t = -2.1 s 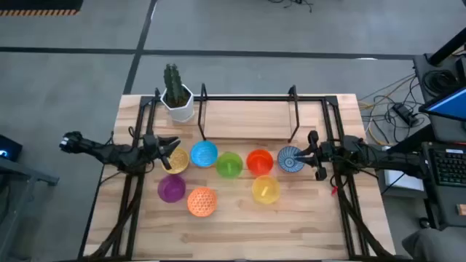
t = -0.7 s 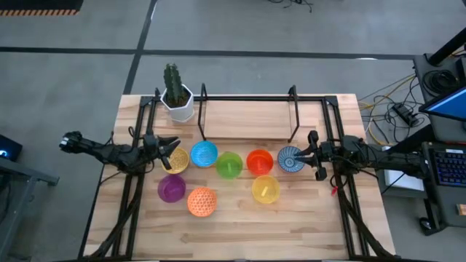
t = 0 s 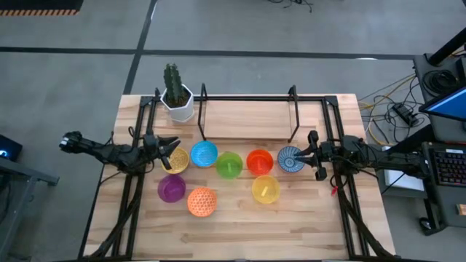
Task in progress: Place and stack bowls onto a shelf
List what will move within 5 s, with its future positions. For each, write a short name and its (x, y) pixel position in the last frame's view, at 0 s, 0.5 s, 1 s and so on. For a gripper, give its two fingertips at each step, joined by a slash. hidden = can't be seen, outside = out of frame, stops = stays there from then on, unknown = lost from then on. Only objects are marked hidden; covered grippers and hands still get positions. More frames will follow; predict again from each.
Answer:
robot's left gripper: (178, 138)/(180, 140) (178, 138)/(180, 140) (178, 138)/(180, 140) (178, 138)/(180, 140) (178, 138)/(180, 140) (178, 138)/(180, 140) (176, 132)/(176, 134) (168, 124)/(168, 126) (166, 128)/(166, 132) (177, 125)/(179, 128) (181, 127)/(183, 131)
robot's right gripper: (293, 159)/(292, 157) (293, 159)/(292, 157) (293, 159)/(292, 157) (293, 159)/(292, 157) (293, 159)/(292, 157) (293, 159)/(292, 157) (294, 156)/(293, 154) (288, 145)/(288, 143) (271, 145)/(271, 143) (258, 144)/(258, 142) (251, 152)/(251, 150)

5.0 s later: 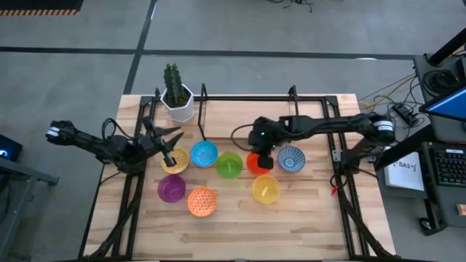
red plastic bowl: (260, 162) (260, 162) (260, 162) (261, 162) (256, 156) (246, 146) (230, 119) (225, 115) (223, 117) stops
robot's right gripper: (251, 152)/(251, 150) (250, 157)/(250, 155) (245, 151)/(245, 147) (252, 156)/(251, 152) (252, 155)/(252, 155) (245, 132)/(245, 132) (234, 105)/(234, 105) (231, 109)/(231, 109) (230, 110)/(231, 109) (228, 111)/(231, 109) (243, 153)/(245, 149)

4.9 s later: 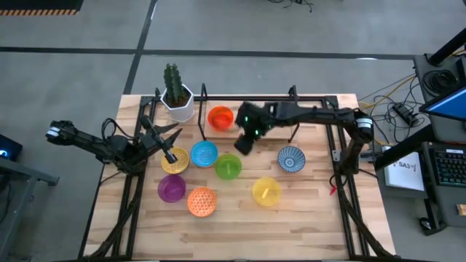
blue and white patterned bowl: (291, 159) (291, 159) (291, 159) (291, 159) (289, 158) (278, 156) hidden hidden hidden hidden hidden
robot's right gripper: (239, 144)/(241, 141) (266, 163)/(270, 159) (277, 163)/(281, 160) (275, 166)/(279, 163) (277, 165)/(277, 165) (266, 166)/(266, 166) (252, 155)/(252, 155) (255, 131)/(255, 131) (260, 122)/(260, 121) stops

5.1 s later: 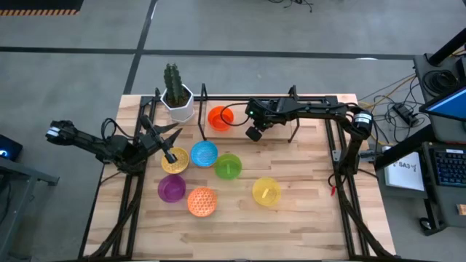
green translucent bowl: (228, 166) (228, 166) (228, 166) (228, 166) (228, 166) (228, 166) (227, 166) (226, 163) (226, 157) (226, 151) (224, 114)
robot's right gripper: (257, 123)/(257, 122) (257, 123)/(257, 122) (255, 123)/(257, 121) (253, 121)/(255, 119) (247, 125)/(249, 123) (233, 152)/(235, 150) (236, 159)/(239, 157) (237, 161)/(240, 158) (238, 159)/(239, 159) (234, 140)/(234, 140) (232, 108)/(232, 108)

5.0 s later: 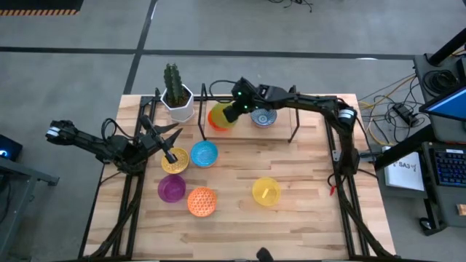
robot's left gripper: (180, 124)/(182, 127) (180, 124)/(182, 127) (180, 124)/(182, 127) (180, 124)/(182, 127) (180, 124)/(182, 127) (181, 124)/(184, 128) (215, 153)/(217, 157) (210, 161)/(211, 165) (211, 159)/(212, 166) (213, 162)/(215, 169) (211, 165)/(211, 166)
robot's right gripper: (232, 108)/(232, 108) (229, 107)/(231, 106) (226, 103)/(228, 101) (228, 101)/(228, 101) (230, 103)/(230, 103) (239, 134)/(239, 134) (264, 167)/(264, 167) (279, 163)/(279, 163) (287, 163)/(287, 163) stops

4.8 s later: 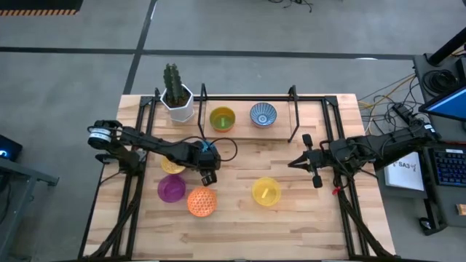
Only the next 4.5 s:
light blue bowl: (204, 154) (214, 154) (236, 133) (258, 112) (263, 110) stops
robot's left gripper: (210, 164)/(212, 167) (222, 167)/(222, 167) (251, 140)/(251, 140) (266, 122)/(266, 122) (267, 119)/(267, 121) (269, 111)/(270, 117) (267, 119)/(267, 122) (268, 119)/(268, 121) (265, 124)/(265, 126) (263, 119)/(263, 121)

